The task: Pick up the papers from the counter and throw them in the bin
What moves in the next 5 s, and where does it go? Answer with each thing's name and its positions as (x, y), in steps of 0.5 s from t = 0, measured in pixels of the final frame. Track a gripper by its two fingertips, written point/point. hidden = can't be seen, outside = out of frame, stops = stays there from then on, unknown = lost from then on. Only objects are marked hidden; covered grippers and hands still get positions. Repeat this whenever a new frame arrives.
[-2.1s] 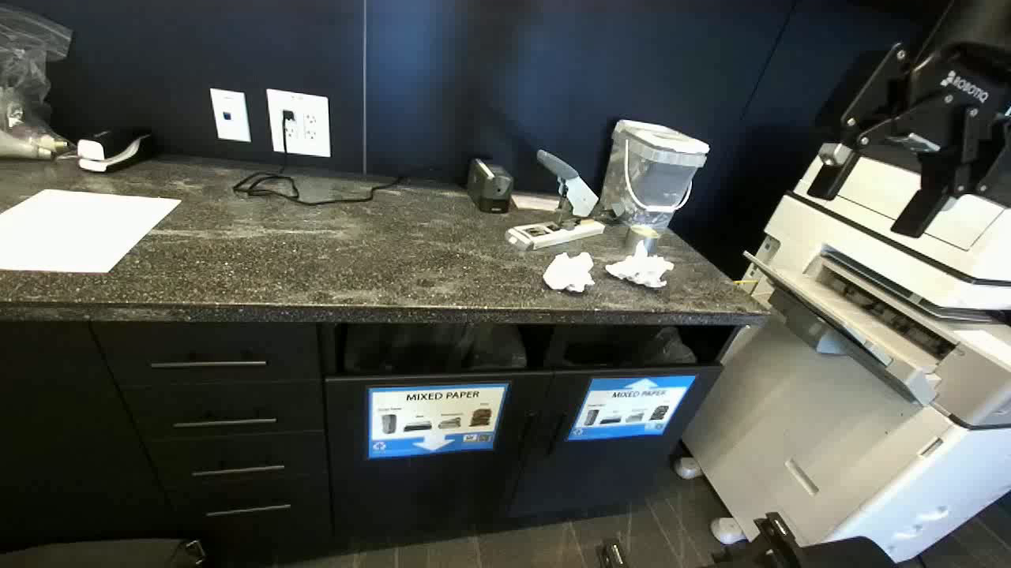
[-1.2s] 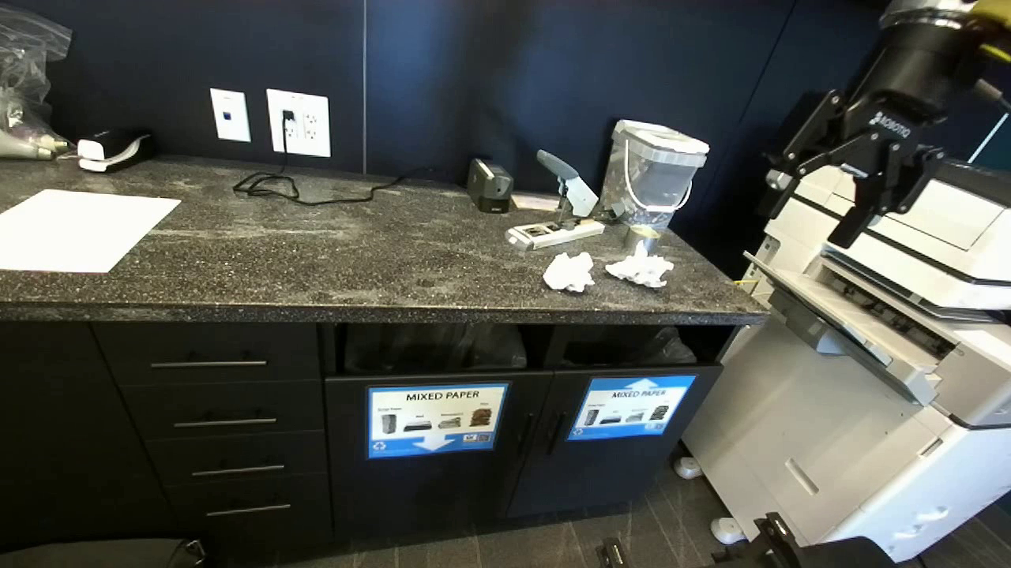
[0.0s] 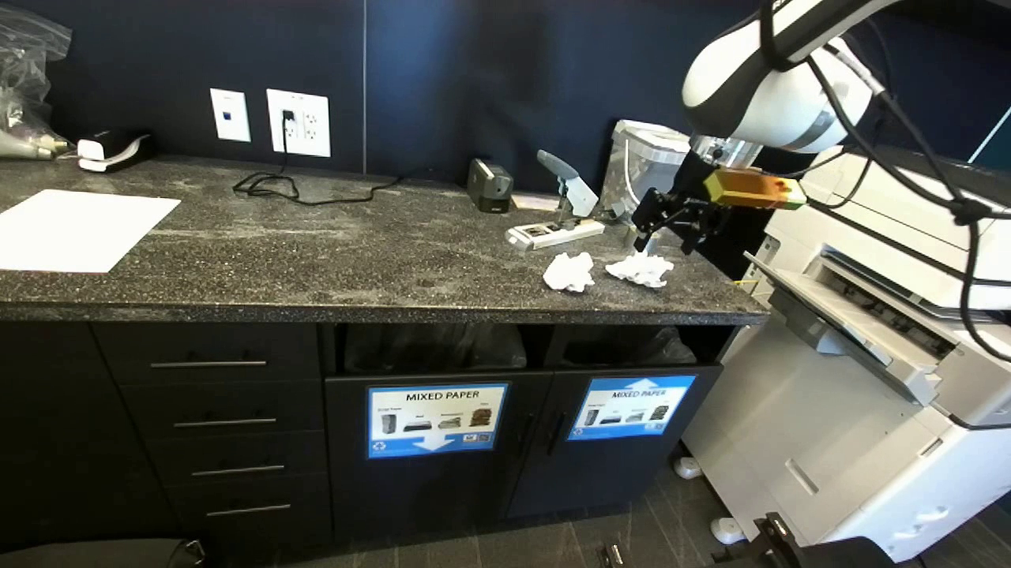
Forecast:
gripper: (684, 250)/(641, 249) (678, 242)/(639, 245) (677, 256)/(641, 259) (671, 269)/(636, 269) (667, 271)/(634, 269) (665, 282)/(632, 279) (662, 281)/(629, 277) (660, 280)/(628, 276) (651, 282)/(630, 279) (642, 282)/(637, 281) (644, 285)/(638, 284)

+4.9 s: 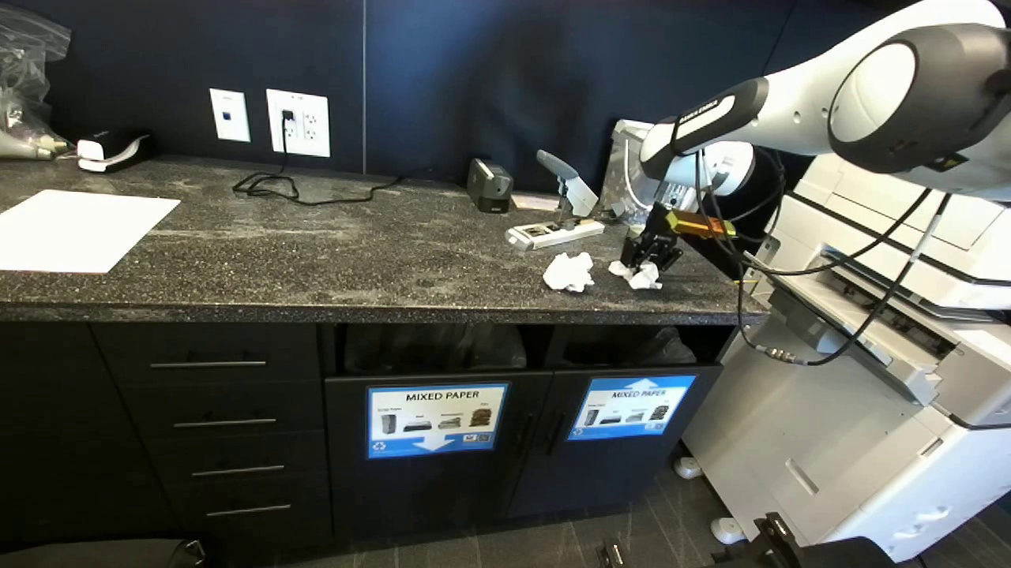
crumpled white paper: (635, 275) (642, 286) (652, 300) (656, 336) (645, 380) (625, 379) (616, 362) (608, 349) (604, 345) stops
gripper: (644, 284)/(637, 283) (651, 296)/(645, 296) (660, 307)/(653, 307) (662, 343)/(655, 343) (648, 384)/(641, 384) (627, 382)/(619, 382) (617, 370)/(609, 370) (605, 353)/(598, 353) stops

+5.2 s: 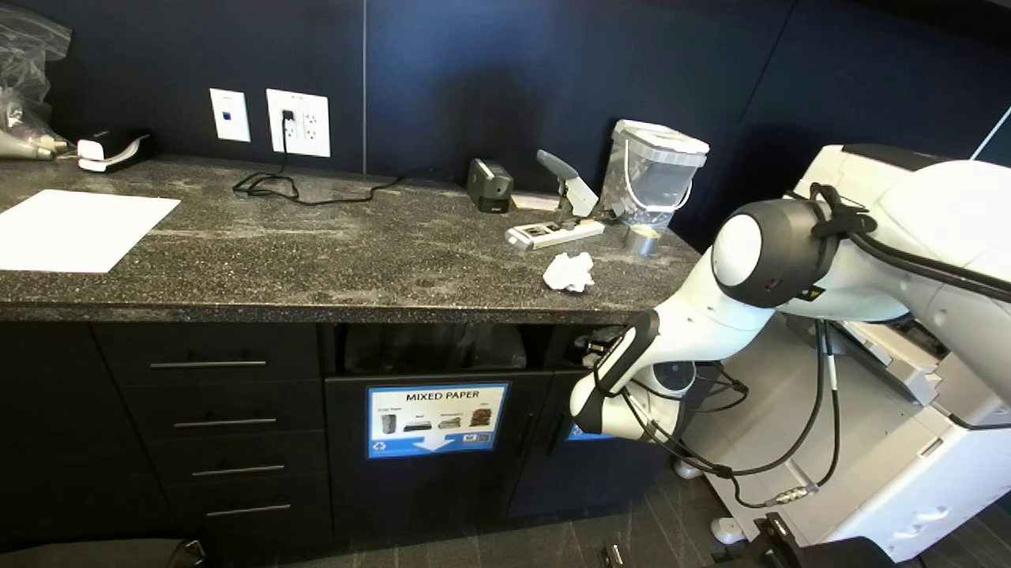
gripper: (613, 350)/(591, 345) (618, 351)/(584, 344) (615, 353)/(581, 347) (610, 357)/(576, 352) (597, 352)/(565, 349) (598, 343)/(565, 339) (596, 354)/(563, 350) (605, 341)/(573, 337) (639, 341)/(605, 339) (653, 351)/(618, 352) (626, 319)/(586, 320)

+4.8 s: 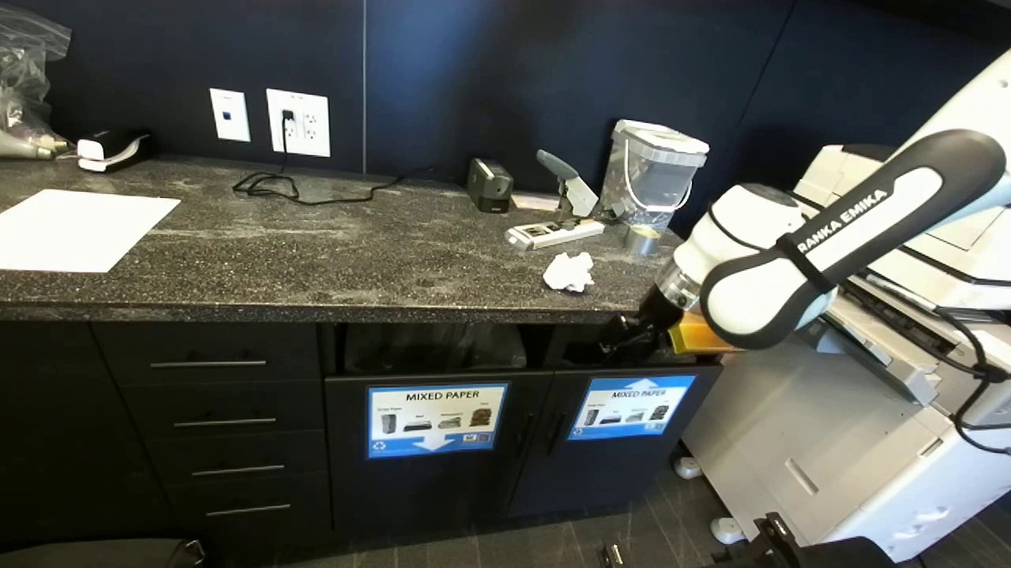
gripper: (640, 355)/(601, 356) (600, 257)/(558, 253) (599, 203)/(556, 203) (611, 229)/(570, 236) (597, 247)/(558, 246) (602, 252)/(563, 249) (604, 257)/(564, 253) (598, 264)/(558, 257) (595, 273)/(556, 265) (593, 278)/(555, 270) (591, 283)/(553, 275)

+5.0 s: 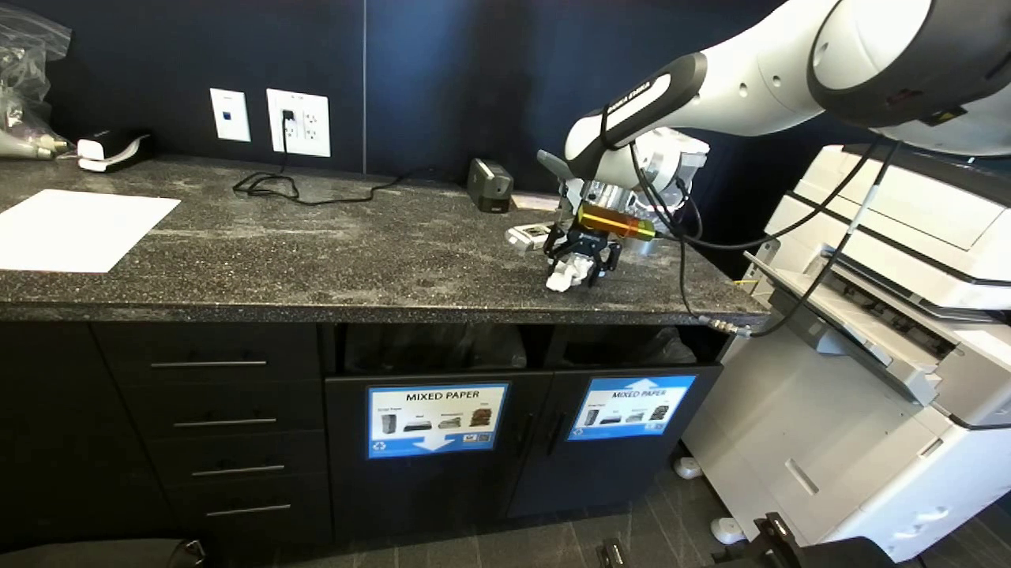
crumpled white paper: (569, 273) (569, 273) (572, 273) (576, 271) (581, 270) (596, 277) (625, 292) (642, 324) (640, 358) (639, 371) (630, 372)
gripper: (591, 283)/(553, 275) (591, 283)/(553, 275) (586, 283)/(561, 278) (574, 280)/(569, 279) (574, 280)/(570, 279) (589, 290)/(586, 290) (618, 303)/(615, 302) (635, 332)/(632, 332) (629, 365)/(625, 365) (627, 378)/(623, 378) (621, 375)/(618, 375)

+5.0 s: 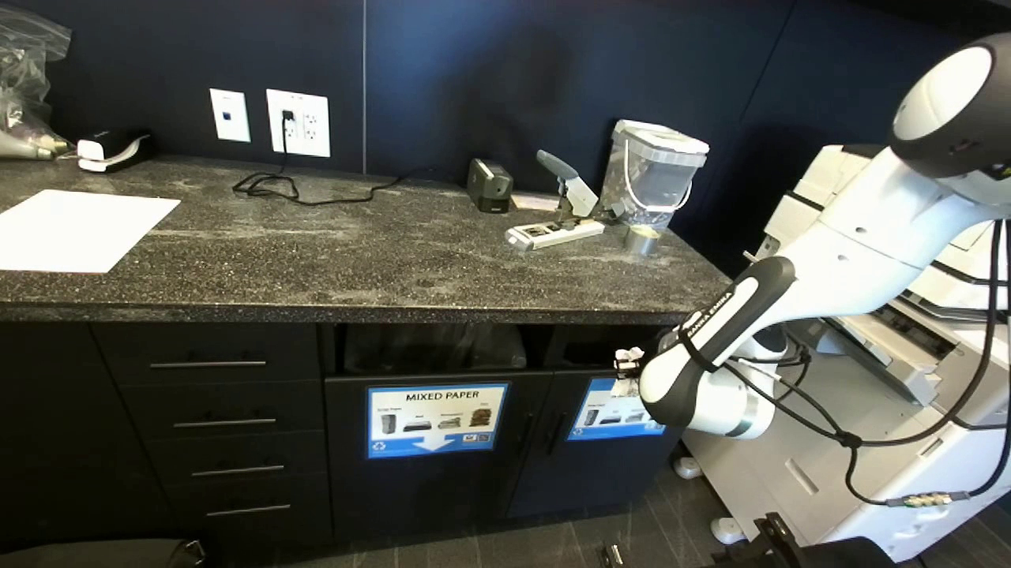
crumpled white paper: (630, 372) (618, 358) (608, 351) (599, 346) (590, 344) hidden hidden hidden hidden hidden hidden
gripper: (621, 375)/(618, 375) (613, 356)/(610, 355) (611, 348)/(608, 347) (599, 345)/(596, 344) (589, 336)/(587, 335) (596, 338)/(581, 330) (608, 343)/(577, 331) (611, 342)/(578, 336) (625, 337)/(591, 333) (624, 342)/(590, 342) (644, 340)/(607, 343)

